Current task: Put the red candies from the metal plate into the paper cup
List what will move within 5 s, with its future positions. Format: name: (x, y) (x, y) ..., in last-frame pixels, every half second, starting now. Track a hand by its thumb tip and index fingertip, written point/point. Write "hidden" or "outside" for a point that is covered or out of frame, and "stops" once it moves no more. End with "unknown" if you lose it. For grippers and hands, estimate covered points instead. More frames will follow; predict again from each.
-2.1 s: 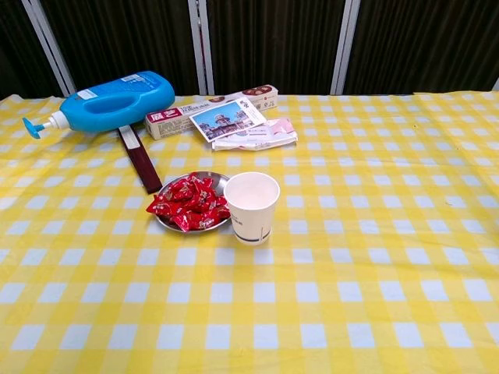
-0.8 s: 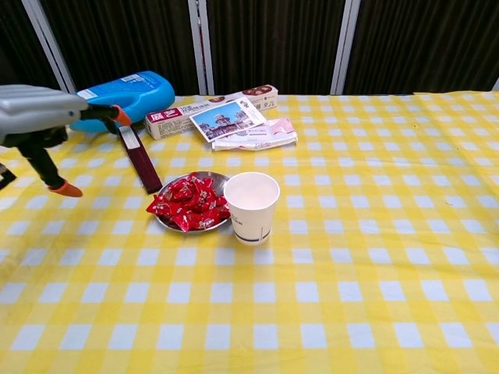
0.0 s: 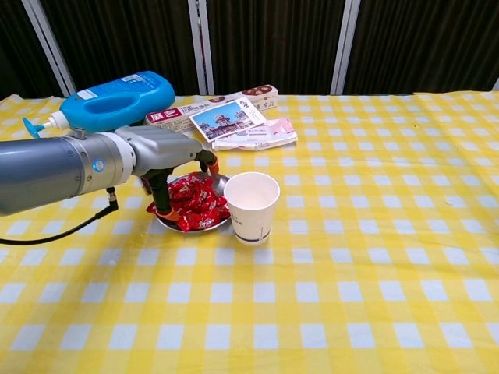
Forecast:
red candy: (186, 221) (170, 218) (148, 235) (150, 239) stops
red candy: (160, 206) (156, 205) (144, 214) (140, 221) (140, 221) (140, 221) (140, 221) (140, 221) (140, 221) hidden hidden
red candy: (202, 187) (204, 192) (202, 172) (239, 165) (284, 178) stops
red candy: (198, 200) (193, 201) (194, 186) (199, 159) (223, 148) (256, 180) (256, 212) stops
red candy: (176, 208) (175, 203) (173, 188) (175, 163) (194, 150) (226, 159) hidden hidden hidden hidden hidden
red candy: (204, 207) (196, 216) (199, 201) (194, 198) (179, 213) stops
red candy: (186, 189) (183, 191) (180, 197) (181, 198) (183, 196) (183, 196) (183, 196) (183, 196) (183, 196) hidden hidden
red candy: (179, 186) (178, 185) (165, 187) (169, 186) (172, 185) (172, 185) (172, 185) (172, 185) (172, 185) hidden hidden
red candy: (168, 197) (164, 195) (156, 194) (161, 200) (161, 200) (161, 200) (161, 200) (161, 200) (161, 200) hidden hidden
robot hand: (179, 218)/(215, 174) (182, 222)/(207, 196) (190, 196)/(199, 177) (197, 166)/(205, 151) (220, 153)/(226, 141) (254, 174)/(265, 154) (246, 181)/(265, 150) (227, 158)/(245, 125) (238, 157)/(254, 128) (261, 172)/(275, 147) (275, 182)/(288, 161)

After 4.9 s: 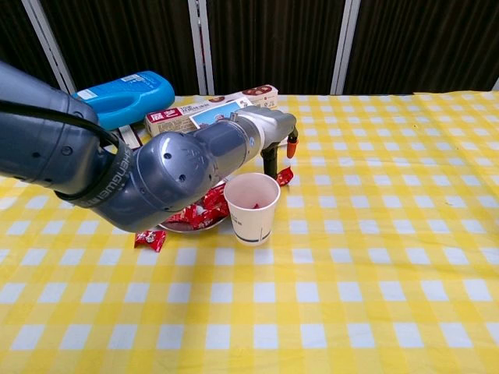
red candy: hidden hidden (140, 221) (140, 221) (140, 221) (140, 221) (140, 221) (140, 221) (140, 221) (142, 224) (132, 209)
red candy: (283, 177) (282, 178) (281, 157) (279, 128) (259, 175) hidden hidden hidden hidden hidden hidden
robot hand: (275, 182)/(289, 158) (274, 182)/(281, 173) (278, 161)/(281, 151) (275, 134)/(280, 121) (253, 181)/(261, 168) (245, 197)/(264, 171) (143, 191)/(162, 161) (104, 208)/(113, 189) (126, 221)/(133, 205) (138, 230)/(143, 217) (127, 215)/(131, 202)

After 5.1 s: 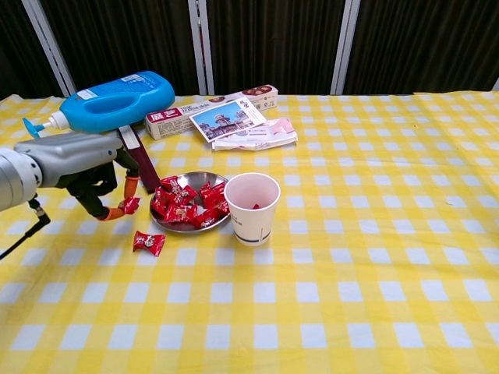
red candy: (149, 243) (149, 243) (149, 243) (149, 243) (149, 243) (150, 243) (153, 244) (159, 246) (169, 220) (223, 173) (258, 178)
red candy: (129, 206) (184, 167) (250, 180) (260, 206) stops
robot hand: (125, 212)/(129, 199) (179, 174)/(182, 160) (243, 179)/(249, 161) (218, 200)/(229, 175) (136, 215)/(148, 190) (130, 242)/(136, 224) (140, 252)/(146, 235) (151, 249)/(156, 237) (161, 224)/(164, 213) (214, 177)/(217, 166) (249, 183)/(253, 167)

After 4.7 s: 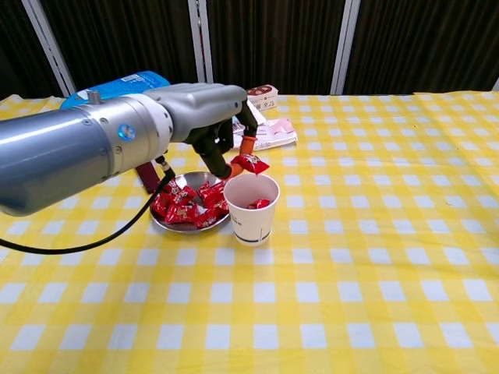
red candy: (251, 164) (263, 188) (251, 206) stops
red candy: (181, 213) (181, 213) (181, 213) (181, 213) (181, 214) (184, 214) (193, 209) (192, 194) (193, 163) (225, 166) (253, 176)
red candy: (183, 196) (183, 196) (183, 196) (183, 196) (183, 196) (183, 197) (188, 194) (187, 179) (188, 147) (220, 147) (249, 156)
red candy: (168, 187) (168, 187) (168, 187) (168, 187) (168, 187) (167, 189) (171, 194) (175, 195) stops
robot hand: (242, 167)/(245, 156) (254, 194)/(259, 175) (212, 168)/(222, 141) (190, 191)/(206, 161) (176, 208)/(196, 175) (179, 217)/(195, 188) (187, 217)/(195, 196) (188, 202)/(194, 182) (191, 170)/(196, 151) (222, 173)/(229, 154) (250, 185)/(258, 164)

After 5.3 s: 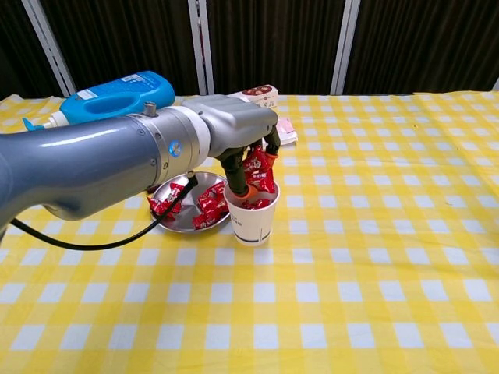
red candy: (261, 182) (253, 200) stops
red candy: (257, 161) (265, 192) stops
red candy: (216, 192) (216, 192) (216, 192) (216, 192) (216, 192) (214, 195) (210, 197) (207, 197) (207, 199) (205, 200) (204, 168)
red candy: (209, 203) (209, 203) (209, 203) (209, 203) (209, 203) (209, 203) (203, 203) (200, 203) (199, 204) (194, 203) (191, 173)
robot hand: (257, 191)/(266, 169) (261, 192)/(272, 171) (217, 163)/(232, 135) (180, 188)/(198, 161) (203, 203)/(222, 177) (207, 210)/(224, 191) (200, 210)/(218, 191) (196, 210)/(214, 191) (196, 213)/(214, 195) (199, 210)/(202, 197) (198, 178)/(199, 164)

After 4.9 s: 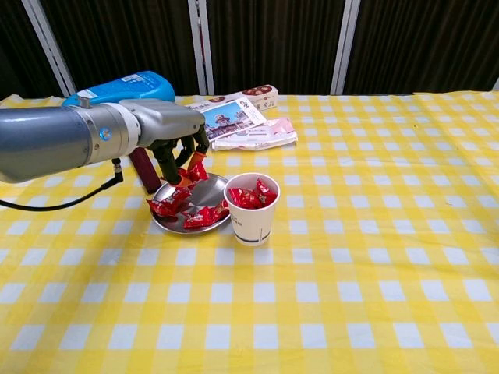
red candy: (161, 207) (161, 207) (161, 207) (161, 207) (161, 207) (161, 207) (161, 207) (161, 207) (161, 207) (164, 208) (172, 209)
red candy: (197, 171) (232, 153) (274, 175) (274, 185) (270, 186) (264, 187) stops
red candy: (184, 177) (218, 159) (255, 181) (246, 187) (238, 186) (244, 180) (246, 178) stops
robot hand: (191, 182)/(192, 168) (226, 164)/(226, 148) (267, 186)/(266, 171) (264, 192)/(274, 178) (256, 175)/(270, 156) (256, 162)/(277, 133) (251, 164)/(272, 134) (175, 176)/(190, 156) (150, 203)/(157, 189) (155, 210)/(162, 197) (167, 213)/(172, 203)

